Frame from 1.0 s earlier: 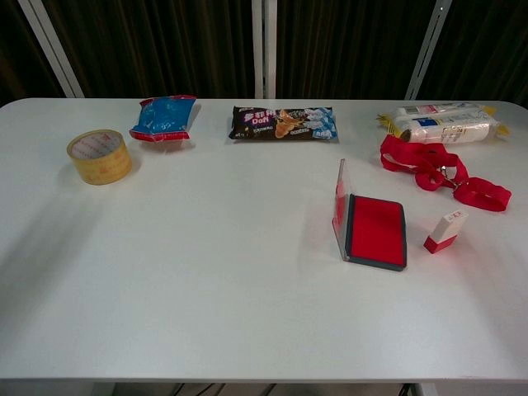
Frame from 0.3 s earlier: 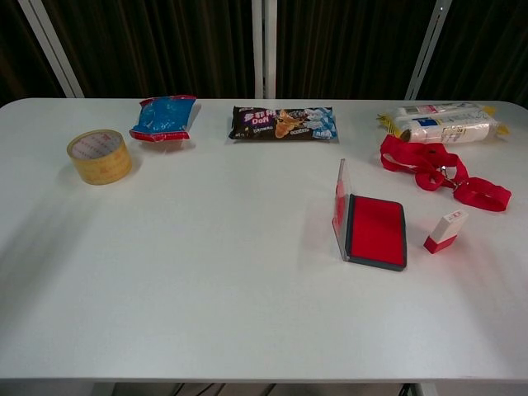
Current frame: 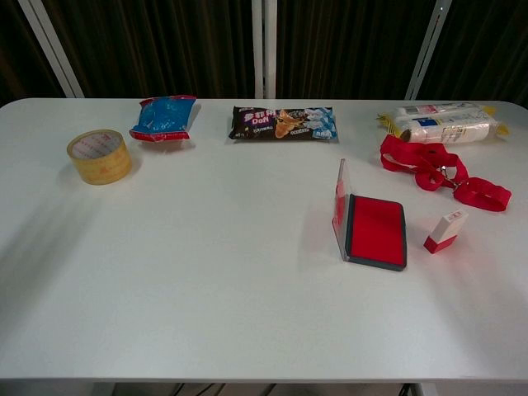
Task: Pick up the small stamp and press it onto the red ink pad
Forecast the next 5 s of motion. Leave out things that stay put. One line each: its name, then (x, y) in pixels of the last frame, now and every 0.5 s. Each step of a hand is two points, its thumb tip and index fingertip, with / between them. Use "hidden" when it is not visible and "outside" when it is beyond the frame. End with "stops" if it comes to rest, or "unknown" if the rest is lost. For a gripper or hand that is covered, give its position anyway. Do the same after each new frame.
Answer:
small white and red stamp: (446, 231) (446, 231) (446, 231) (446, 231) (446, 231) (445, 230) (444, 229) (431, 211) (399, 222) (388, 227) (396, 214)
grey and black robot hand: outside (508, 231)/(446, 148) (479, 235)/(431, 177) (463, 237)/(431, 201) (452, 234)/(437, 215) (449, 233)/(436, 218) (446, 233)/(437, 220) (433, 216)/(424, 202) (402, 226)/(391, 213) (389, 232)/(379, 218) (396, 220)/(385, 206)

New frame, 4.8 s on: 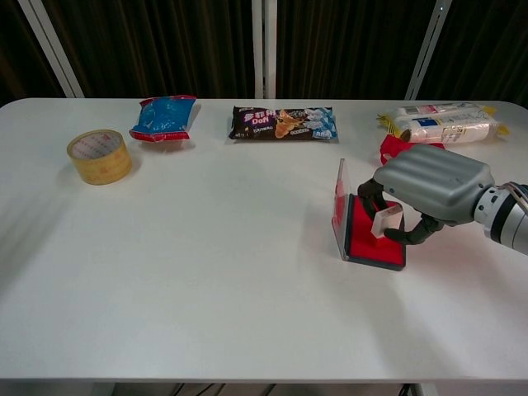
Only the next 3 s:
small white and red stamp: (385, 226) (411, 197) (437, 214) (456, 228) (452, 230) stops
grey and black robot hand: (386, 233)/(375, 219) (412, 201)/(401, 186) (438, 217)/(428, 203) (458, 231)/(448, 218) (455, 234)/(442, 221) (459, 234)/(431, 212) (464, 234)/(422, 198)

